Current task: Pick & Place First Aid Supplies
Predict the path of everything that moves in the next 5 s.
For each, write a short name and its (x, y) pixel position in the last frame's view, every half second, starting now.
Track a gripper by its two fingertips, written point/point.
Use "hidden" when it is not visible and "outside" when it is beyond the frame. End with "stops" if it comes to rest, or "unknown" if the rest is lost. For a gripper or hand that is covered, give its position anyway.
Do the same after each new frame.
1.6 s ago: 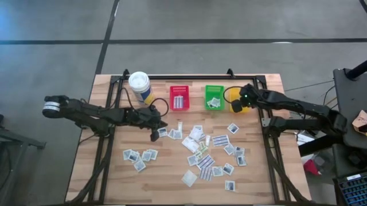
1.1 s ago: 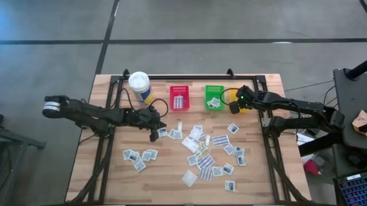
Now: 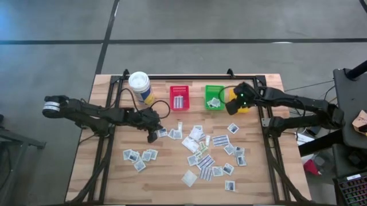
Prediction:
small square wipe packet: (162, 132) (162, 132) (163, 133) (163, 133) (163, 135) (163, 139) (164, 141) (165, 142) (166, 142) stops
robot's left gripper: (162, 128)/(162, 128) (161, 133)/(161, 133) (161, 137)/(161, 137) (161, 136)/(161, 136) (160, 139)/(160, 139) (159, 144)/(159, 144) (159, 145)/(159, 145) (162, 145)/(162, 145) (164, 144)/(164, 144) stops
robot's right gripper: (230, 104)/(233, 102) (211, 116)/(212, 114) (195, 120)/(196, 118) (181, 125)/(182, 122) (170, 128)/(172, 125) (168, 131)/(171, 128) (167, 134)/(169, 131) (168, 136)/(170, 133) stops

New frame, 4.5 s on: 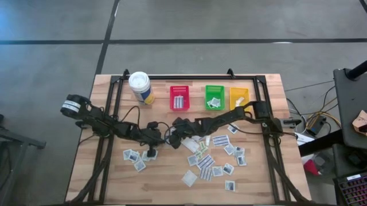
small square wipe packet: (169, 141) (169, 140) (169, 140) (170, 137) (172, 134) (178, 128) (194, 119) (206, 112) (209, 109) (212, 105) (213, 103)
robot's left gripper: (165, 142)/(165, 142) (165, 143)/(165, 143) (165, 142)/(165, 142) (165, 142)/(165, 142) (165, 142)/(165, 142) (166, 140)/(166, 140) (166, 138)/(166, 138) (166, 137)/(166, 137) (167, 134)/(167, 134) (166, 133)/(166, 133) (164, 135)/(164, 135)
robot's right gripper: (169, 137)/(172, 134) (169, 136)/(172, 133) (169, 140)/(171, 137) (169, 140)/(170, 139) (171, 139)/(171, 139) (179, 132)/(179, 132) (195, 122)/(195, 122) (212, 108)/(212, 108) (215, 97)/(215, 97) (213, 101)/(213, 101) (214, 103)/(215, 102)

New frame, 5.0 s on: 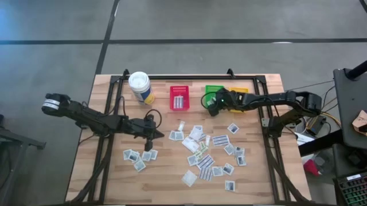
small square wipe packet: (146, 156) (146, 156) (146, 156) (146, 156) (146, 156) (147, 156) (148, 156) (151, 156) (157, 150) (161, 144) (162, 142)
small square wipe packet: (152, 154) (152, 154) (152, 154) (152, 154) (152, 154) (152, 154) (152, 153) (155, 152) (159, 145) (163, 138) (163, 136)
small square wipe packet: (140, 165) (140, 165) (140, 165) (140, 165) (140, 165) (140, 165) (140, 165) (143, 164) (150, 159) (155, 153) (157, 152)
robot's left gripper: (164, 135)/(164, 135) (162, 140)/(162, 140) (163, 141)/(163, 141) (152, 154)/(152, 154) (143, 157)/(143, 157) (142, 156)/(142, 156) (142, 157)/(142, 157) (147, 156)/(147, 156) (152, 153)/(152, 153) (157, 146)/(157, 146) (158, 145)/(158, 145)
robot's right gripper: (214, 103)/(215, 102) (213, 100)/(215, 98) (202, 117)/(203, 114) (193, 132)/(193, 130) (181, 142)/(182, 139) (176, 146)/(176, 143) (177, 146)/(178, 144) (177, 143)/(178, 141) (177, 143)/(178, 140) (176, 139)/(178, 137) (170, 141)/(173, 138)

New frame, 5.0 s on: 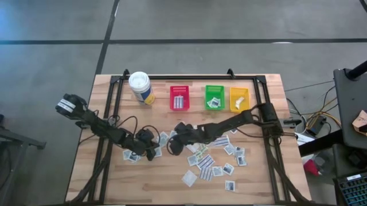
small square wipe packet: (162, 142) (162, 142) (162, 142) (163, 142) (163, 142) (164, 142) (165, 142) (169, 137) (186, 122) (200, 103) (210, 97)
robot's left gripper: (158, 145)/(158, 145) (159, 144)/(159, 144) (161, 145)/(161, 145) (161, 146)/(161, 146) (162, 146)/(162, 146) (162, 146)/(162, 146) (163, 145)/(163, 145) (164, 142)/(164, 142) (163, 127)/(163, 127) (163, 124)/(163, 124) (161, 127)/(161, 127)
robot's right gripper: (170, 141)/(173, 138) (167, 141)/(170, 138) (168, 141)/(171, 138) (168, 142)/(171, 139) (166, 143)/(168, 141) (167, 143)/(167, 142) (169, 142)/(169, 142) (173, 136)/(173, 136) (188, 123)/(188, 123) (204, 103)/(204, 103) (212, 100)/(212, 100)

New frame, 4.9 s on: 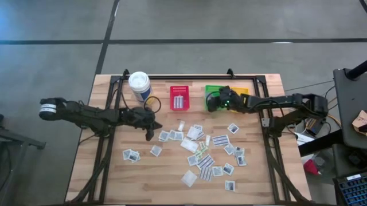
small square wipe packet: (209, 96) (213, 101) stops
robot's left gripper: (162, 126)/(162, 126) (161, 128)/(161, 128) (161, 132)/(161, 132) (160, 140)/(160, 140) (166, 139)/(166, 139) (173, 139)/(173, 139) (179, 143)/(179, 143) (184, 145)/(184, 145) stops
robot's right gripper: (211, 99)/(211, 99) (213, 104)/(214, 104) (214, 105)/(215, 104) (212, 103)/(215, 102) (203, 119)/(204, 118) (199, 131)/(199, 130) (192, 141)/(193, 140) (192, 148)/(193, 147) (195, 147)/(196, 146) stops

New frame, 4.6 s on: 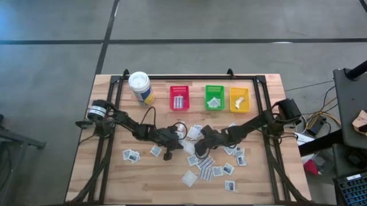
large white bandage packet: (189, 147) (189, 147) (189, 148) (189, 148) (189, 148) (189, 147) (190, 147) (189, 143) (186, 128) (183, 113) (181, 101)
robot's left gripper: (182, 148)/(182, 148) (183, 146)/(183, 146) (182, 146)/(182, 146) (182, 146)/(182, 146) (183, 146)/(183, 146) (184, 145)/(184, 145) (184, 142)/(184, 142) (175, 136)/(175, 136) (167, 127)/(167, 127) (166, 121)/(166, 121) (165, 123)/(165, 123)
robot's right gripper: (195, 144)/(197, 143) (194, 146)/(197, 145) (194, 151)/(197, 150) (194, 150)/(196, 150) (194, 149)/(196, 148) (195, 149)/(195, 149) (195, 149)/(195, 149) (194, 147)/(194, 147) (192, 135)/(192, 135) (187, 116)/(187, 116) (187, 103)/(187, 103)

